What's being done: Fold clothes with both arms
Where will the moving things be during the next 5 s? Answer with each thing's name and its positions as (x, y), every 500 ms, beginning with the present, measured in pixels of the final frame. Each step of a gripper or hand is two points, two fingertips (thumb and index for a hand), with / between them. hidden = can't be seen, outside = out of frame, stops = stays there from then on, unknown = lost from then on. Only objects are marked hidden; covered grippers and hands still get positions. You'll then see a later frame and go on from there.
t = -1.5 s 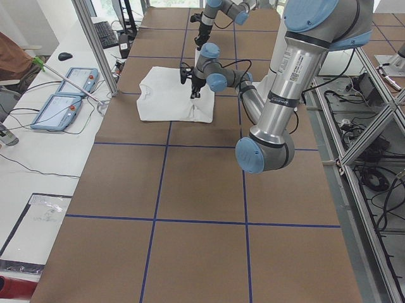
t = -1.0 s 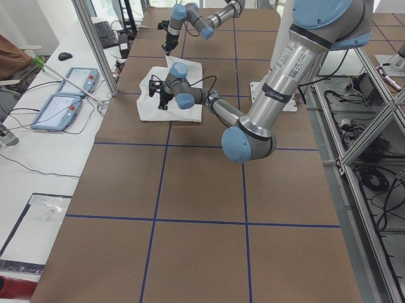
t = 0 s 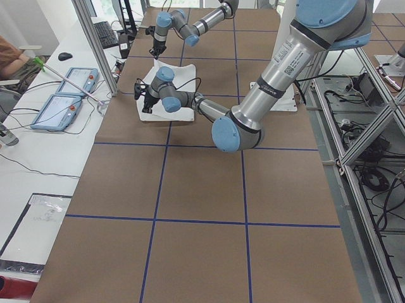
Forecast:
white t-shirt: (166, 92) (166, 93) (166, 93) (166, 93) (166, 93) (167, 93) (171, 91) (174, 89) (182, 86) (192, 83) (201, 79)
hand on the left: outside outside outside outside outside (7, 111)/(4, 116) (10, 81)/(11, 86) (13, 51)/(18, 56) (14, 47)/(21, 52) (15, 49)/(22, 53) (16, 51)/(24, 53)
robot's left gripper: (143, 112)/(143, 112) (142, 112)/(142, 112) (142, 115)/(141, 108) (141, 114)/(141, 107) (141, 114)/(141, 107) (141, 114)/(141, 107) (141, 114)/(141, 107) (142, 112)/(142, 105) (158, 102)/(158, 94) (193, 94)/(190, 85) (206, 105)/(203, 96)
robot's right gripper: (156, 59)/(156, 59) (155, 60)/(156, 60) (153, 60)/(160, 57) (174, 61)/(181, 59) (188, 65)/(195, 62) (189, 67)/(196, 65) (191, 67)/(193, 66) (197, 60)/(197, 60) (224, 52)/(224, 52) (244, 55)/(244, 54) (235, 53)/(240, 49)

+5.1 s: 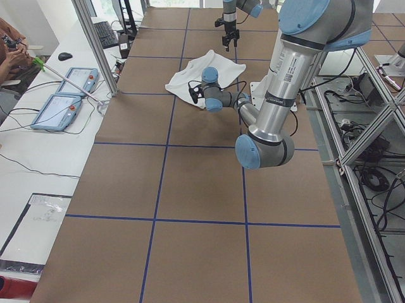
white t-shirt: (203, 78) (203, 78) (203, 78) (203, 78) (200, 82) (195, 89) (189, 94) (182, 96) (176, 98) (170, 99) (170, 99)
hand on the left: (16, 51)/(24, 54) (10, 36)/(12, 36) (4, 22)/(1, 20) outside outside outside (8, 26)/(4, 27) (15, 38)/(15, 40) (22, 50)/(27, 52) (28, 60)/(36, 63) (28, 59)/(37, 63)
hand on the right: (19, 45)/(14, 44) (26, 56)/(28, 56) (33, 65)/(41, 68) (33, 66)/(41, 68) (33, 66)/(41, 68) (32, 66)/(41, 68) (32, 65)/(40, 67) (28, 56)/(35, 59) (25, 48)/(30, 51) (22, 42)/(27, 45) (23, 41)/(28, 45)
robot's left gripper: (208, 106)/(204, 97) (208, 107)/(204, 99) (205, 107)/(202, 100) (202, 107)/(200, 101) (194, 108)/(194, 108) (175, 113)/(175, 113) (144, 108)/(143, 108) (127, 108)/(127, 108) (127, 105)/(127, 98) (140, 109)/(140, 101) (148, 115)/(148, 106)
robot's right gripper: (229, 52)/(236, 47) (216, 50)/(224, 46) (214, 50)/(223, 46) (214, 50)/(223, 47) (214, 50)/(223, 47) (214, 51)/(223, 47) (209, 53)/(218, 50) (204, 53)/(213, 51) (204, 58)/(212, 56) (207, 70)/(212, 65) (207, 79)/(206, 71)

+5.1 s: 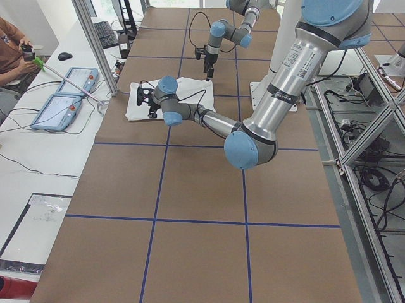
hand on the left: (28, 59)/(37, 63) (27, 57)/(35, 61) (25, 55)/(33, 58) (16, 54)/(24, 56) (14, 76)/(19, 81) (12, 96)/(13, 103) (10, 110)/(6, 117) (13, 107)/(9, 113) (24, 76)/(27, 81) (30, 61)/(37, 64) (31, 68)/(39, 69)
hand on the right: (23, 41)/(28, 45) (22, 42)/(25, 47) (20, 43)/(21, 50) (17, 42)/(18, 47) outside outside outside outside outside outside outside
robot's left gripper: (149, 116)/(149, 106) (150, 117)/(150, 107) (150, 116)/(151, 106) (151, 116)/(152, 105) (153, 114)/(153, 103) (154, 113)/(154, 103) (156, 115)/(156, 104) (156, 115)/(156, 104) (156, 115)/(156, 104) (156, 114)/(156, 103) (157, 111)/(157, 100)
robot's right gripper: (207, 80)/(205, 73) (206, 85)/(202, 76) (205, 86)/(201, 78) (202, 80)/(197, 71) (202, 70)/(196, 62) (197, 76)/(192, 67) (194, 82)/(189, 73) (193, 86)/(188, 76) (191, 85)/(186, 75) (184, 75)/(179, 66) (180, 70)/(175, 61)

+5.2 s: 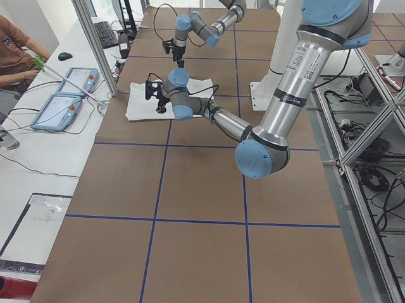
robot's right gripper: (178, 72)/(174, 63) (176, 81)/(173, 72) (173, 87)/(171, 77) (169, 83)/(167, 73) (163, 72)/(162, 63) (178, 73)/(182, 67) (192, 77)/(201, 74) (197, 81)/(207, 78) (200, 82)/(209, 79) stops

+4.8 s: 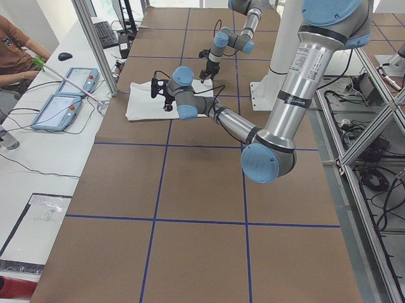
white t-shirt: (170, 99) (170, 99) (170, 99) (170, 99) (171, 98) (173, 98) (177, 96) (185, 93) (192, 91) stops
robot's left gripper: (164, 108)/(165, 96) (164, 108)/(165, 96) (165, 109)/(165, 97) (165, 110)/(166, 98) (165, 110)/(166, 97) (166, 110)/(166, 97) (175, 102)/(173, 90) (202, 93)/(198, 81) (227, 102)/(221, 93) (234, 108)/(228, 99) (235, 111)/(230, 103)
robot's right gripper: (202, 83)/(211, 80) (203, 84)/(211, 81) (203, 84)/(210, 82) (203, 84)/(209, 82) (205, 84)/(206, 83) (206, 81)/(207, 80) (213, 75)/(214, 75) (224, 72)/(224, 72) stops

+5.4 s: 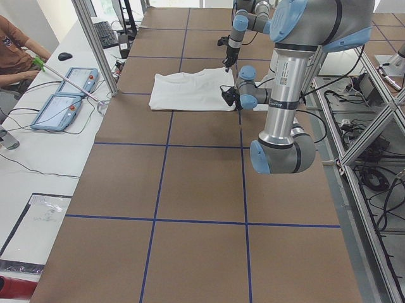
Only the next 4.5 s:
white t-shirt: (192, 91) (194, 90) (196, 89) (196, 87) (189, 88) (185, 89) (183, 89) stops
robot's left gripper: (235, 110)/(231, 104) (233, 104)/(233, 104) (238, 90)/(237, 90) (228, 75)/(228, 74) (200, 75)/(200, 75) (179, 84)/(179, 84) (170, 94)/(170, 93) (161, 100)/(160, 92) (160, 107)/(161, 98) (157, 123)/(162, 115)
robot's right gripper: (226, 72)/(227, 71) (227, 71)/(228, 71) (233, 66)/(233, 66) (221, 56)/(222, 56) (195, 58)/(196, 58) (180, 63)/(180, 63) (170, 69)/(171, 68) (160, 66)/(165, 63) (156, 50)/(162, 45) (167, 25)/(171, 20)

